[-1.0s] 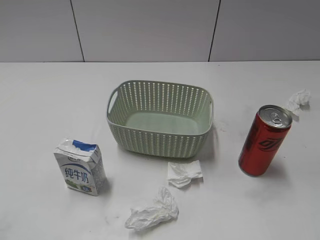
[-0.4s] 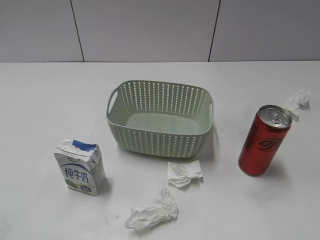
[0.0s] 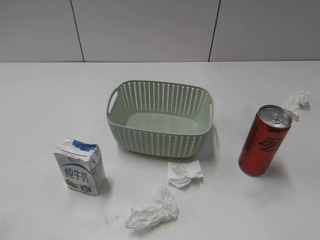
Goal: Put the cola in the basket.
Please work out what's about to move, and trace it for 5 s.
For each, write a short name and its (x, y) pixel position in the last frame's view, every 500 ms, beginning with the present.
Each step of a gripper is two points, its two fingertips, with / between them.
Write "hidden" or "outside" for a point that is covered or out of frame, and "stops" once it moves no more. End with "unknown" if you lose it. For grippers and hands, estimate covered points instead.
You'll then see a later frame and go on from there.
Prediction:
red cola can: (265, 140) (265, 140) (265, 140) (265, 140) (265, 140) (265, 140) (266, 140) (265, 59) (189, 42) (152, 101) (152, 107)
robot's right gripper: outside outside outside (288, 105)/outside (258, 118)/(291, 112) (253, 138)/(283, 132) (256, 141)/(282, 136) (259, 65)/(285, 57) (173, 39)/(196, 29) (144, 105)/(163, 92) (142, 114)/(161, 101)

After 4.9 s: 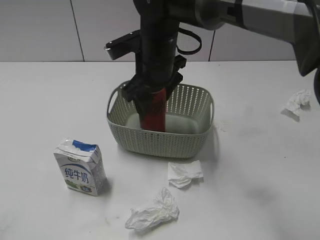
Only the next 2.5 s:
robot's right gripper: (144, 113)/(162, 100) (130, 99)/(154, 85) (179, 43)/(205, 37) (283, 10)/(313, 12) outside outside

